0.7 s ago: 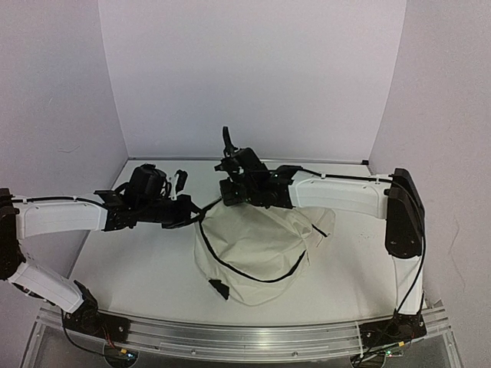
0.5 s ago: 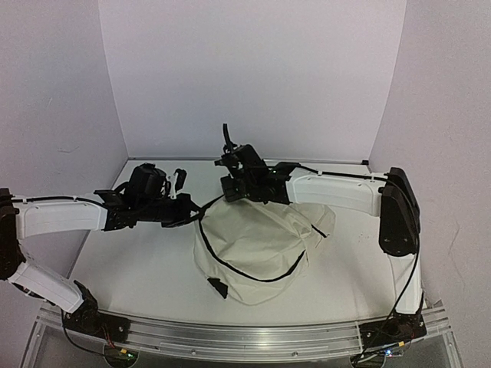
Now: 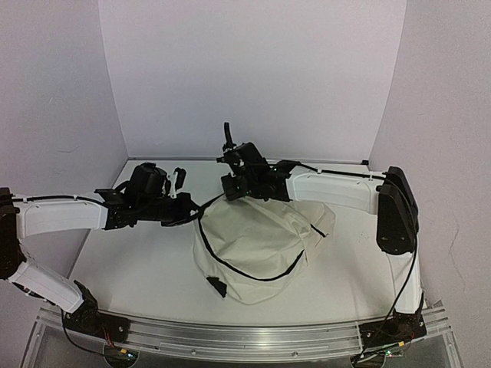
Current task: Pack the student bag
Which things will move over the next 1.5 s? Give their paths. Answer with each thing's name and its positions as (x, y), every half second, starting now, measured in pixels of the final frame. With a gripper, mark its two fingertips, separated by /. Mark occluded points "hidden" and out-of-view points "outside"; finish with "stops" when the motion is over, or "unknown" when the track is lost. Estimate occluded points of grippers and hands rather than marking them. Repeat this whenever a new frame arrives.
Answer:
cream backpack with black zipper: (258, 243) (256, 229) (253, 216) (252, 215)
robot's left gripper: (200, 212)/(201, 212) (204, 193)/(205, 193) (206, 173)/(209, 172) (142, 165)/(161, 154)
robot's right gripper: (235, 181)/(235, 181) (246, 147)/(276, 143) (283, 165)/(311, 167) (340, 147)/(365, 158)

